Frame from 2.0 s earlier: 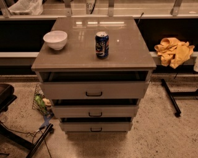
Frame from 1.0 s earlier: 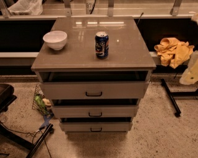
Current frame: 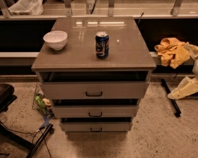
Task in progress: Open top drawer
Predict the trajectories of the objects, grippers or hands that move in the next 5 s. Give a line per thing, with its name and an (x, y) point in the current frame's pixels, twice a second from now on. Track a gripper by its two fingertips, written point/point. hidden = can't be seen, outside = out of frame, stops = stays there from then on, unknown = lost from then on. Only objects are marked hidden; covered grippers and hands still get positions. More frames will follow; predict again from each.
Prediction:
robot gripper: (184, 46)/(168, 97) (181, 48)/(166, 97) (178, 54)/(162, 102) (158, 67)/(148, 109) (146, 73)/(138, 112) (137, 75)/(129, 112) (132, 73)/(125, 108) (130, 73)/(123, 106) (129, 77)/(123, 103) (127, 81)/(124, 98) (126, 86)/(124, 94)

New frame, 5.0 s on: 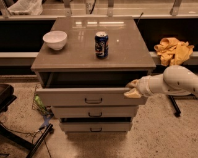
gray top drawer: (93, 89) (93, 90) (93, 91) (93, 92) (93, 94) (93, 96) (93, 98) stops
robot gripper: (126, 86)/(124, 94) (127, 88)/(126, 95) (128, 89)/(127, 96) (129, 92)/(129, 98) (131, 97)/(131, 103) (133, 100)/(133, 107) (134, 103)/(134, 109) (136, 105)/(136, 110) (138, 106)/(137, 109) (137, 92)/(138, 95) (134, 89)/(135, 92)

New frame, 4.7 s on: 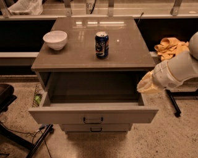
gray top drawer: (93, 98) (93, 98) (93, 98) (93, 98) (93, 98) (93, 99) (93, 102) (93, 105) stops
robot gripper: (137, 87)/(138, 91) (133, 90)/(133, 93) (128, 92)/(129, 95) (122, 92)/(123, 95) (116, 93)/(116, 96) (113, 98)/(114, 101) (118, 106)/(118, 109) (121, 108)/(121, 112) (128, 115)/(129, 119) (129, 116)/(130, 121) (129, 116)/(130, 124)

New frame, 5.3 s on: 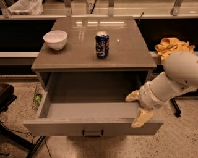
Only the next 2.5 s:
gray top drawer: (93, 105) (93, 105) (93, 105) (93, 106) (93, 110) (93, 112)
robot gripper: (126, 100)/(132, 126) (124, 84)/(131, 112) (123, 91)/(127, 107) (122, 107)/(123, 110) (120, 115)/(121, 119) (123, 123)/(125, 127)

